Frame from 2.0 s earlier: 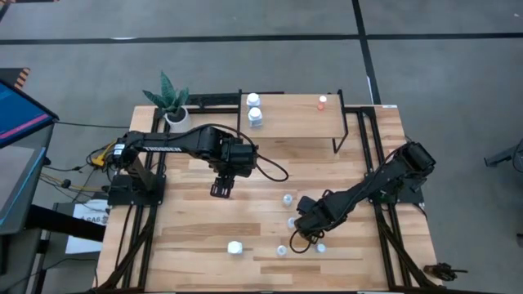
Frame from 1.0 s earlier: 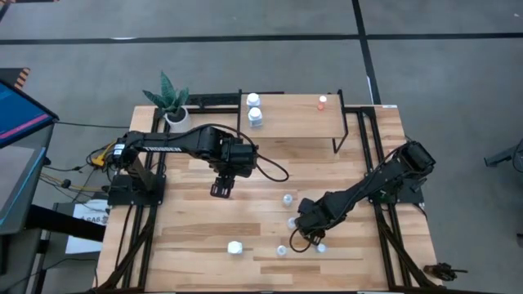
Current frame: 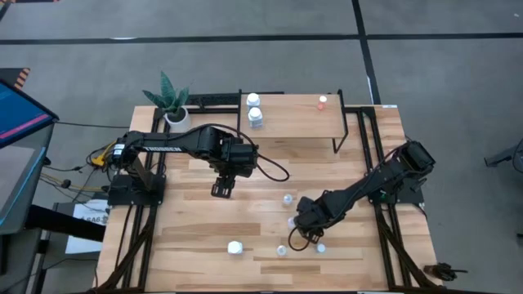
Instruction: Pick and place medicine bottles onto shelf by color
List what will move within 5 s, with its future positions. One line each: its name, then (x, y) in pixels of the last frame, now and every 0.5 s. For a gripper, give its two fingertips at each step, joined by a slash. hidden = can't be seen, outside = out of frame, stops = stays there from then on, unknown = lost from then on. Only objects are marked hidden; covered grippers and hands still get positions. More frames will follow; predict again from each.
robot's left gripper: (236, 168)/(233, 181) (236, 168)/(233, 181) (235, 168)/(232, 181) (236, 164)/(234, 178) (238, 155)/(237, 169) (239, 155)/(237, 169) (239, 155)/(237, 169) (239, 155)/(237, 169) (238, 171)/(236, 185) (226, 200)/(226, 215) (233, 226)/(235, 242)
robot's right gripper: (314, 224)/(319, 214) (315, 221)/(318, 216) (327, 191)/(329, 185) (323, 141)/(326, 136) (324, 120)/(327, 115) (322, 116)/(325, 110) (320, 117)/(325, 108) (321, 106)/(327, 98) (319, 115)/(326, 106) (316, 137)/(320, 127) (329, 162)/(331, 151)

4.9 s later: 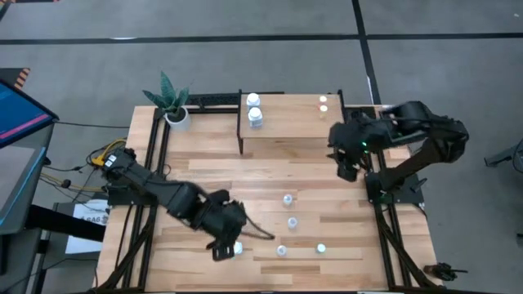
large white bottle: (235, 247) (235, 247) (235, 247) (235, 247) (235, 247) (235, 247) hidden hidden hidden hidden (257, 130)
robot's left gripper: (235, 223)/(237, 238) (235, 227)/(238, 243) (229, 241)/(231, 256) (226, 239)/(227, 253) (234, 240)/(233, 254) (240, 240)/(239, 255) (239, 243)/(237, 256) (240, 242)/(239, 252) (249, 216)/(248, 225) (258, 150)/(257, 159) (258, 125)/(257, 133)
robot's right gripper: (327, 157)/(329, 146) (333, 178)/(333, 167) stops

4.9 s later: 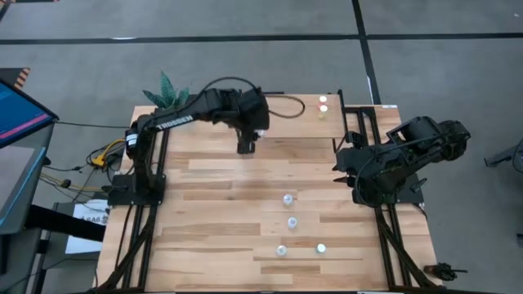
large white bottle: (257, 131) (257, 126) (255, 122) (257, 121) (257, 121) hidden hidden hidden (257, 121) stops
robot's left gripper: (259, 128)/(259, 135) (257, 124)/(257, 131) (256, 118)/(256, 126) (258, 115)/(258, 126) (261, 109)/(261, 121) (260, 109)/(260, 121) (250, 140)/(250, 152) (253, 160)/(251, 172) (253, 164)/(250, 177) stops
robot's right gripper: (335, 182)/(334, 170) (335, 181)/(334, 170) (335, 181)/(334, 170) (335, 181)/(334, 170) (335, 181)/(334, 170) (335, 181)/(334, 170) (335, 184)/(335, 173) (332, 210)/(334, 199) (328, 220)/(332, 210) (331, 228)/(336, 219) (322, 242)/(325, 233)

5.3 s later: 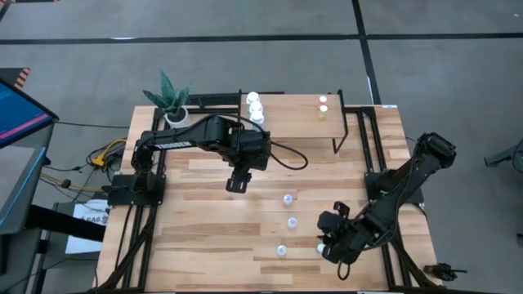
robot's right gripper: (318, 238)/(320, 229) (312, 230)/(315, 221) (317, 237)/(318, 228) (330, 252)/(330, 242) (327, 252)/(328, 237) (326, 253)/(327, 238) (319, 256)/(321, 241) (318, 257)/(320, 242) (318, 255)/(320, 243) (318, 251)/(319, 245) (314, 224)/(314, 218)

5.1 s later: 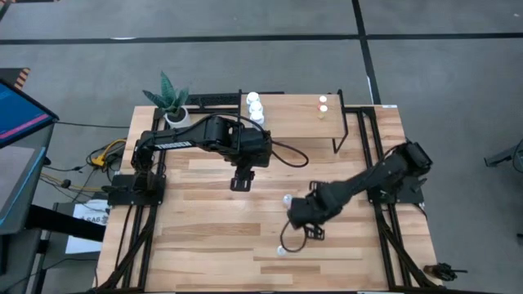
robot's right gripper: (313, 217)/(314, 210) (328, 172)/(329, 166) (327, 128)/(330, 123) (319, 130)/(322, 126) (318, 125)/(322, 122) (318, 127)/(323, 122) (318, 126)/(326, 119) (323, 119)/(331, 113) (323, 118)/(331, 111) (337, 148)/(342, 137) (321, 159)/(323, 148)

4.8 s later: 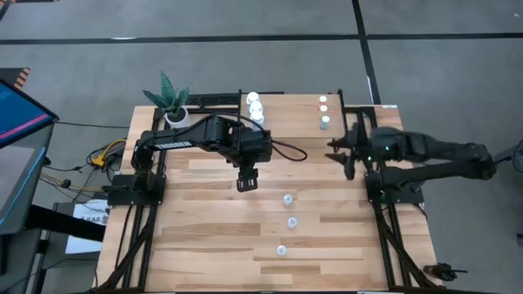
small white bottle: (288, 200) (288, 200) (288, 200) (288, 200) (288, 200) (288, 200) (288, 200) (288, 199) (290, 197) (293, 194) (295, 192)
robot's left gripper: (255, 161)/(256, 174) (261, 161)/(262, 173) (259, 186)/(258, 199) (262, 192)/(261, 206) (269, 198)/(269, 213) (268, 221)/(269, 235) (275, 198)/(278, 210) (278, 190)/(281, 205) (286, 193)/(289, 207) (291, 187)/(294, 200) (294, 186)/(296, 200)
robot's right gripper: (325, 155)/(328, 144) (322, 167)/(323, 156) (321, 175)/(321, 165) (321, 184)/(320, 173) (327, 188)/(325, 176) (328, 192)/(325, 180) stops

